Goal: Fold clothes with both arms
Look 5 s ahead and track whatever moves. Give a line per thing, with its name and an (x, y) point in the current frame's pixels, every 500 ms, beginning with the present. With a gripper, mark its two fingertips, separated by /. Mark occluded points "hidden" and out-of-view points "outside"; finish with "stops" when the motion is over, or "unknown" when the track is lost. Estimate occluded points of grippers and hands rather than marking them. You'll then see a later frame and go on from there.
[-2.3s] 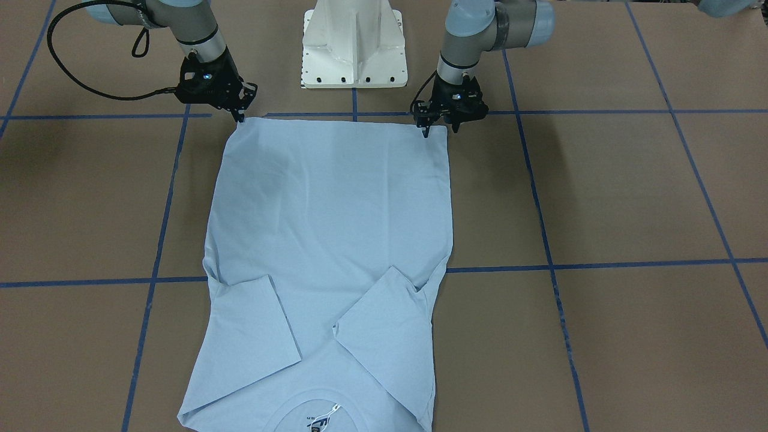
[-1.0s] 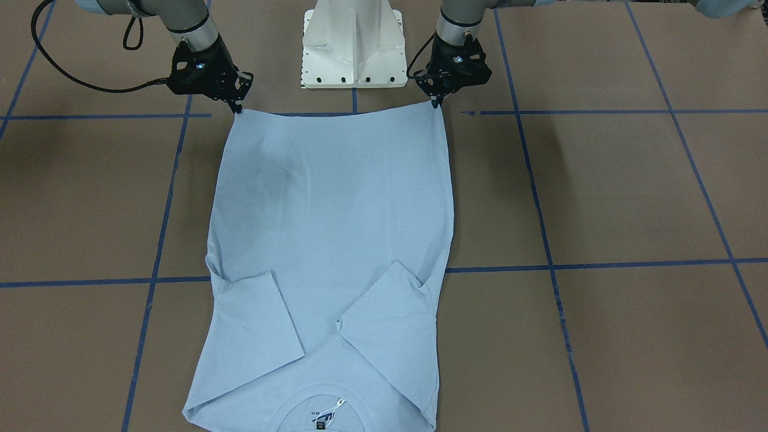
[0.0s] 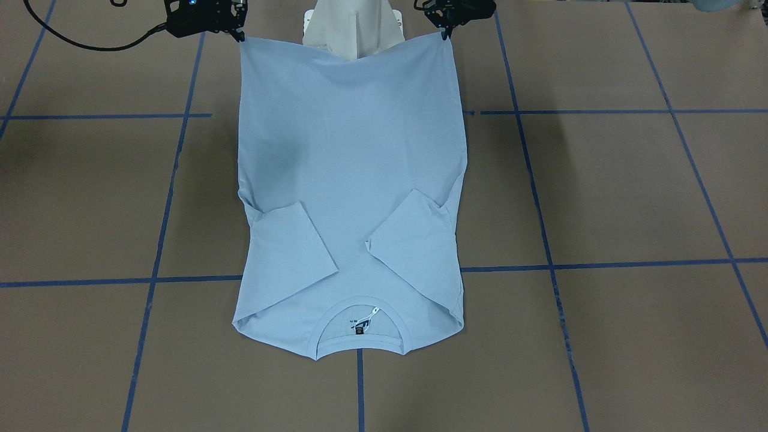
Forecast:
light blue T-shirt: (350, 198) (351, 211) (351, 225) (352, 238) (352, 250) (352, 262) stops
robot's left gripper: (445, 38)/(444, 39) (449, 54)/(448, 54) (464, 85)/(463, 85) (479, 143)/(478, 143) (501, 206)/(500, 206) (495, 257)/(494, 257) (493, 286)/(492, 286) (496, 291)/(495, 291) (491, 290)/(490, 291) (502, 286)/(476, 293) (510, 281)/(467, 291)
robot's right gripper: (243, 40)/(243, 40) (250, 73)/(249, 73) (230, 120)/(230, 120) (216, 168)/(215, 168) (225, 227)/(224, 227) (226, 288)/(225, 288) (225, 300)/(224, 300) (223, 302)/(223, 302) (227, 300)/(226, 300) (236, 301)/(219, 297) (256, 268)/(217, 264)

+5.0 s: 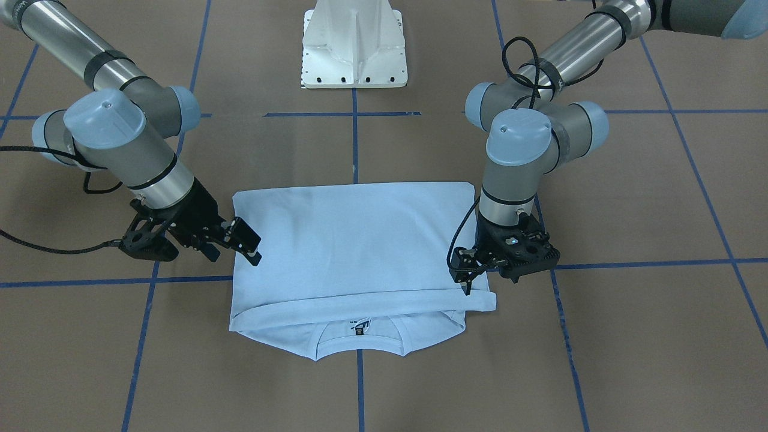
light blue T-shirt: (353, 266) (353, 266) (353, 266) (353, 264) (353, 263) (328, 229) (303, 195) (281, 166) stops
robot's left gripper: (510, 281)/(467, 291) (511, 280)/(467, 290) (510, 279)/(467, 290) (510, 279)/(467, 290) (509, 279)/(465, 289) (510, 278)/(466, 288) (508, 276)/(464, 286) (487, 247)/(444, 254) (440, 180)/(407, 194) (418, 147)/(393, 167) (412, 142)/(391, 160)
robot's right gripper: (256, 265)/(218, 261) (260, 208)/(225, 209) (259, 205)/(225, 205) (253, 205)/(237, 205) (241, 194)/(241, 194) (226, 115)/(225, 115) (237, 53)/(228, 56) (260, 64)/(230, 75) (251, 97)/(216, 110) (245, 105)/(209, 119) (245, 105)/(209, 119)

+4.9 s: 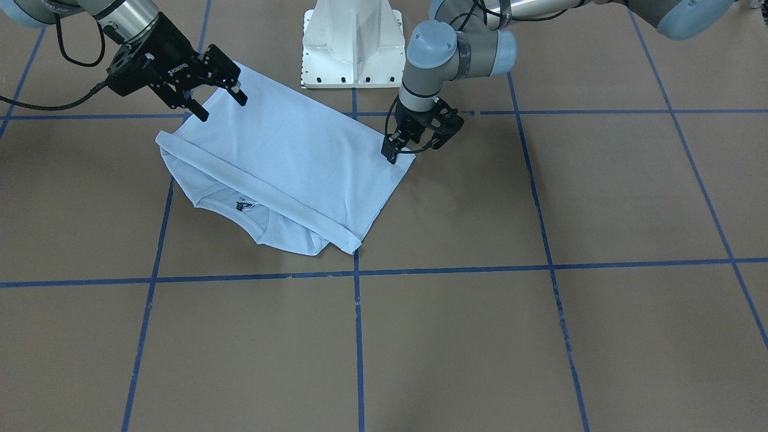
light blue T-shirt: (281, 166) (281, 166) (281, 166) (281, 166) (281, 165) (282, 165) (288, 168) (308, 181) (331, 209) (352, 238) (354, 253)
robot's left gripper: (413, 142)/(391, 161) (404, 139)/(394, 148) (402, 140)/(397, 144) (415, 133)/(390, 151) (418, 137)/(393, 156) (410, 144)/(398, 153) (404, 150)/(404, 151) (425, 181)/(425, 182) (442, 249)/(441, 250) (436, 315)/(435, 315) (434, 341)/(431, 342)
robot's right gripper: (245, 105)/(209, 119) (245, 104)/(210, 119) (246, 106)/(210, 120) (246, 107)/(211, 121) (246, 109)/(211, 123) (246, 110)/(211, 123) (246, 110)/(210, 123) (246, 110)/(211, 123) (249, 113)/(214, 126) (250, 122)/(214, 135) (256, 127)/(220, 139)

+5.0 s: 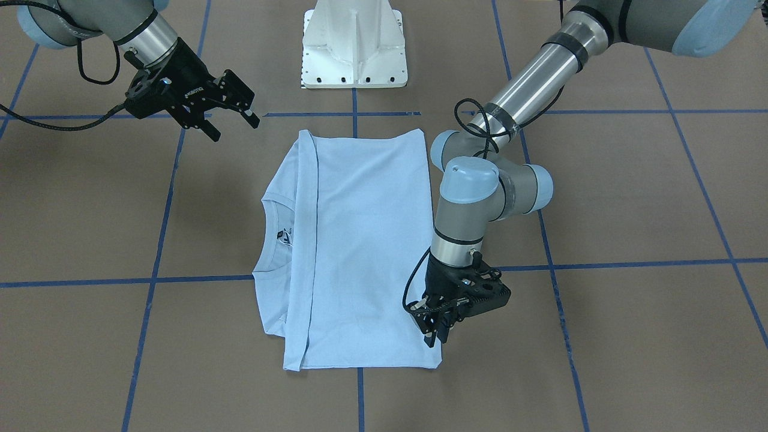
robot's left gripper: (436, 341)/(431, 343) (474, 324)/(434, 333) (506, 267)/(462, 271) (515, 245)/(471, 247) (512, 243)/(469, 245) (509, 241)/(466, 244) (505, 240)/(462, 242) (493, 235)/(451, 237) (486, 232)/(444, 234) stops
robot's right gripper: (256, 127)/(220, 139) (268, 142)/(230, 151) (307, 150)/(265, 156) (336, 150)/(298, 159) (325, 149)/(288, 158) (320, 148)/(284, 156) (315, 149)/(279, 157) (305, 153)/(269, 161) (293, 156)/(255, 163) (279, 154)/(240, 161) (289, 168)/(249, 176)

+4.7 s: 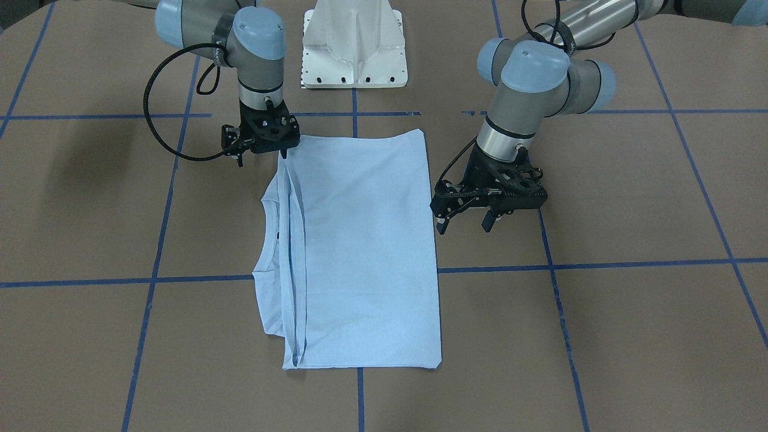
robot's right gripper: (282, 158)/(242, 165) (301, 184)/(260, 192) (313, 204)/(274, 213) (305, 208)/(265, 216) (301, 208)/(261, 217) (290, 211)/(248, 219) (265, 215)/(222, 223) (271, 215)/(226, 224) (308, 226)/(264, 236) (299, 236)/(257, 247) (296, 237)/(254, 247)

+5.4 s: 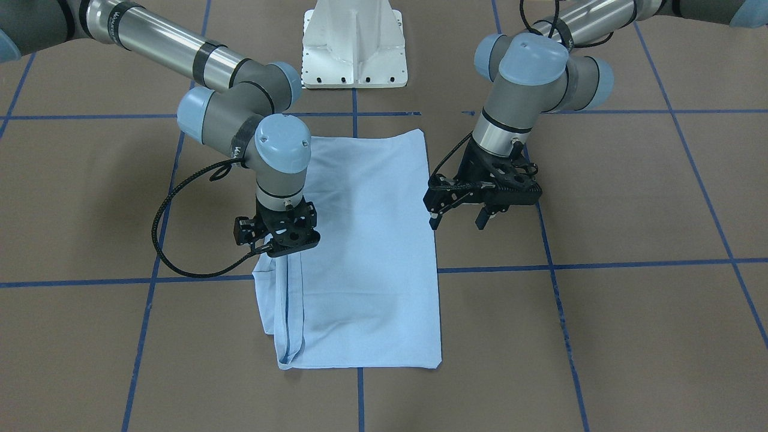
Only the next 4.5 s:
robot's left gripper: (476, 228)/(434, 228) (476, 228)/(434, 228) (477, 228)/(434, 228) (476, 228)/(433, 228) (474, 228)/(432, 227) (472, 227)/(429, 226) (466, 222)/(423, 221) (452, 184)/(415, 185) (440, 143)/(412, 155) (432, 130)/(406, 146)
robot's right gripper: (295, 237)/(253, 247) (300, 237)/(258, 247) (300, 235)/(258, 245) (296, 235)/(255, 245) (286, 241)/(244, 251) (269, 247)/(226, 257) (275, 242)/(230, 253) (285, 196)/(238, 207) (297, 149)/(251, 160) (304, 143)/(259, 153)

